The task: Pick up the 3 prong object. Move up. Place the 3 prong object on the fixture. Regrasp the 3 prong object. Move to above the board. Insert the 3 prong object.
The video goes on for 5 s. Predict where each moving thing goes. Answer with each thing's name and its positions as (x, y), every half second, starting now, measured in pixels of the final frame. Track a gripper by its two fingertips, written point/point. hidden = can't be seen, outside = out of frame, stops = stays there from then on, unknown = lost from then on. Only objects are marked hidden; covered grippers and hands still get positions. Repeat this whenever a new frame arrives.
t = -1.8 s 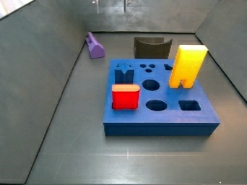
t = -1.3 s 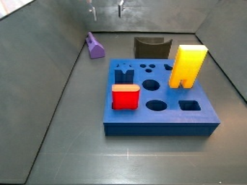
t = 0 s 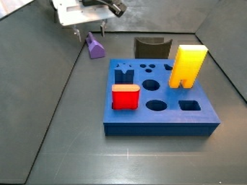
purple three-prong object: (95, 46) (95, 46) (95, 46) (95, 46) (95, 46) (96, 46) (98, 47) (99, 43) (98, 31) (97, 19) (95, 5)
gripper: (102, 37)/(83, 41) (101, 39)/(82, 43) (106, 39)/(86, 42) (108, 42)/(88, 45) (108, 45)/(88, 48) (102, 47)/(93, 48) (103, 47)/(94, 48) (103, 43)/(94, 44) (103, 32)/(93, 33) (102, 21)/(92, 22) (101, 7)/(90, 8)

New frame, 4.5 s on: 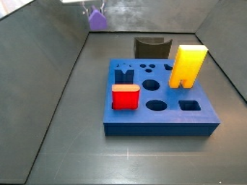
purple three-prong object: (97, 19) (95, 5) (101, 3) (107, 1) (118, 0) (133, 0) (145, 0) (154, 1) (155, 14) (156, 28) (157, 36)
gripper: (102, 21)/(92, 22) (101, 7)/(90, 8) outside/(94, 0) outside/(106, 0) outside (140, 2)/(128, 4) (151, 4)/(139, 6) (162, 5)/(150, 6) (162, 18)/(150, 18) (160, 40)/(149, 39) (166, 43)/(144, 43)

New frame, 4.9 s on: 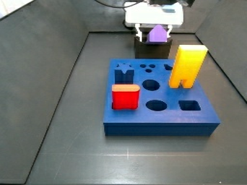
gripper: (165, 45)/(143, 45) (169, 29)/(145, 29) (174, 14)/(147, 13) outside outside outside outside outside outside outside (171, 19)/(145, 19)

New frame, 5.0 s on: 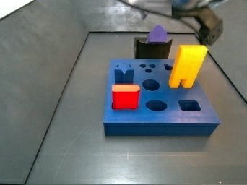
purple three-prong object: (157, 36) (157, 36) (157, 36) (160, 19) (164, 4) hidden hidden (122, 0) (122, 0) (126, 1) (132, 2)
gripper: (171, 19)/(145, 19) (168, 36)/(144, 37) (162, 41)/(151, 41) (166, 26)/(154, 25) (172, 3)/(159, 1) outside outside outside outside outside outside

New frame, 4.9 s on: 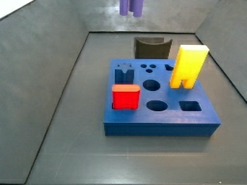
purple three-prong object: (132, 1) (135, 3) (141, 5) (148, 8) (152, 12) (155, 19) (153, 26) (153, 31) (153, 36) (151, 37) (150, 42)
gripper: outside outside outside outside outside (158, 8)/(149, 4) (155, 20)/(148, 16) (157, 31)/(149, 26) (156, 33)/(148, 28) (154, 35)/(146, 30) (153, 41)/(144, 36)

